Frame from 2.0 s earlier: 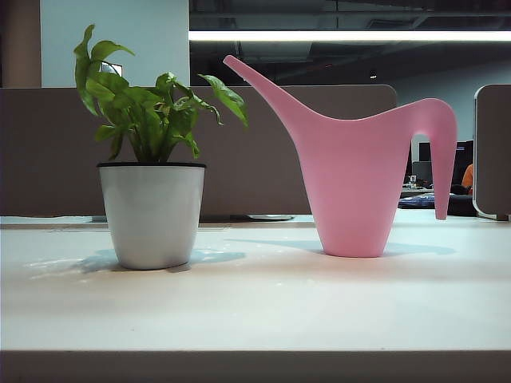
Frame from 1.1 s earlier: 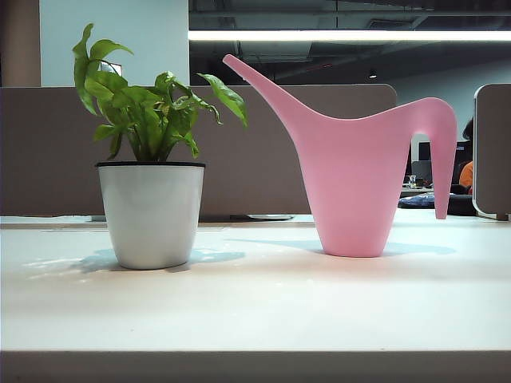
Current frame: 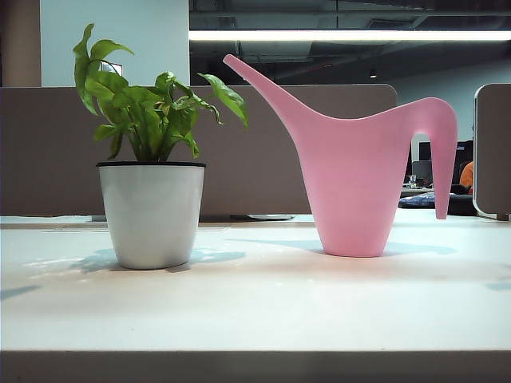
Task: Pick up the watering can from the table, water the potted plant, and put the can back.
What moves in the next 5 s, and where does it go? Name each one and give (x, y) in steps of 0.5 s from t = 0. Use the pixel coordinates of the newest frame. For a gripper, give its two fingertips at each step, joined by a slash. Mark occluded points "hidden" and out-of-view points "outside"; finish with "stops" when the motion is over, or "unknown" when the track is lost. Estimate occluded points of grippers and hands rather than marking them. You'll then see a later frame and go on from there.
pink watering can: (352, 161) (352, 161) (352, 161) (354, 161) (361, 160) (362, 160) (362, 133) (374, 82) (375, 85) (375, 66) (371, 73)
robot's right gripper: (505, 58)/outside (436, 139)/(495, 146) (424, 175)/(475, 178) (419, 165)/(469, 168) (438, 163)/(456, 164) (438, 155)/(456, 155) (439, 121)/(456, 120) (446, 30)/(463, 22) (411, 20)/(425, 7) outside outside

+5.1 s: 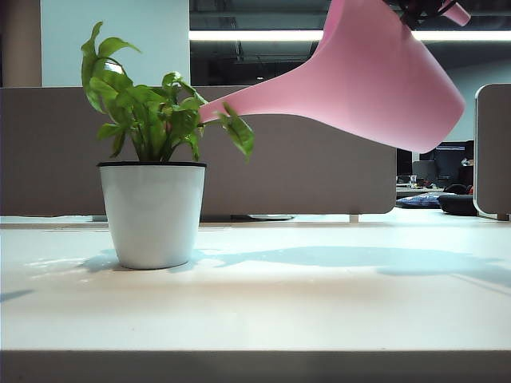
pink watering can: (370, 75) (373, 65) (372, 61) (372, 59) (369, 69) (367, 62) (353, 73) (339, 104) (334, 132) (339, 153) (340, 157)
robot's right gripper: outside outside outside outside outside (435, 7)/(451, 1) (428, 69)/(445, 68) (418, 109)/(434, 110) (411, 136)/(427, 136) (414, 142)/(430, 142) (414, 157)/(435, 157)

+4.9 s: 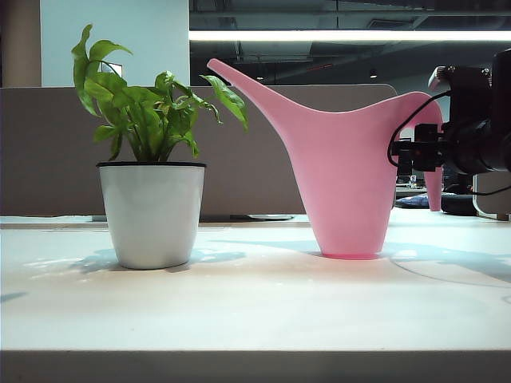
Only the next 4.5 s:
robot's left gripper: outside outside outside outside outside (18, 31)/(18, 31) outside outside outside outside
robot's right gripper: (414, 152)/(432, 152) (412, 165)/(438, 165) (413, 156)/(445, 156) (425, 141)/(459, 142) (476, 44)/(482, 45) outside outside outside outside outside

